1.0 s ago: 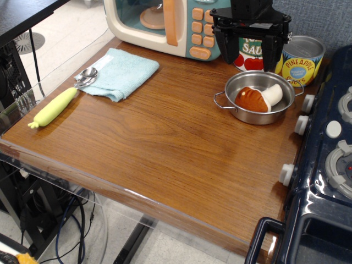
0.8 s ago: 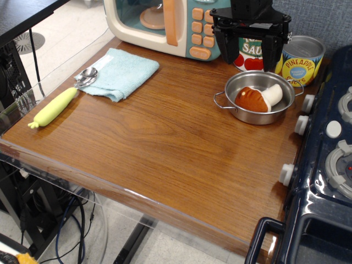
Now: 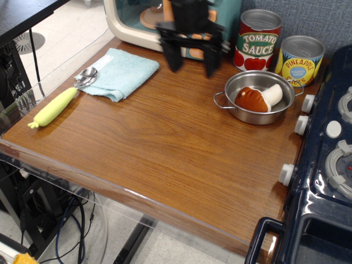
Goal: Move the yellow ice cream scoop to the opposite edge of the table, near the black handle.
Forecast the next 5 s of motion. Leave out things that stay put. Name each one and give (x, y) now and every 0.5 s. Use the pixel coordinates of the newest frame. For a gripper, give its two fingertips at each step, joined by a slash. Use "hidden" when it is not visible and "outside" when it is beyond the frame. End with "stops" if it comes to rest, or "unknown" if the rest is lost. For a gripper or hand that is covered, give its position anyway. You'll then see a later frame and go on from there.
yellow-handled ice cream scoop: (63, 99) (63, 99) (63, 99) (63, 99) (63, 99) (61, 100) (67, 102) (101, 93) (136, 84) (195, 108) (227, 146)
black robot gripper: (175, 71)/(211, 78) (101, 68)/(136, 72) (53, 73)/(88, 76) (48, 95)/(81, 100) (49, 98)/(76, 103) (54, 99)/(69, 103) (59, 101)/(74, 103) (94, 91)/(108, 94) (128, 81)/(142, 84) (186, 105)/(202, 109) (218, 142)/(236, 148)

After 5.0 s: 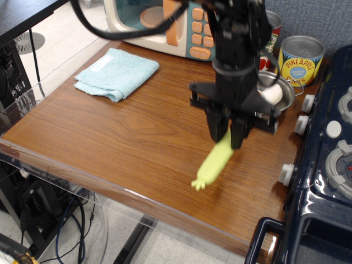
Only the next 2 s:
yellow-handled ice cream scoop: (227, 146) (229, 165) (233, 171) (233, 171) (228, 168)
black robot gripper: (218, 142)/(236, 148) (218, 163)/(238, 172) (216, 167)/(249, 182) (216, 150)/(257, 166) (215, 122)/(259, 135)

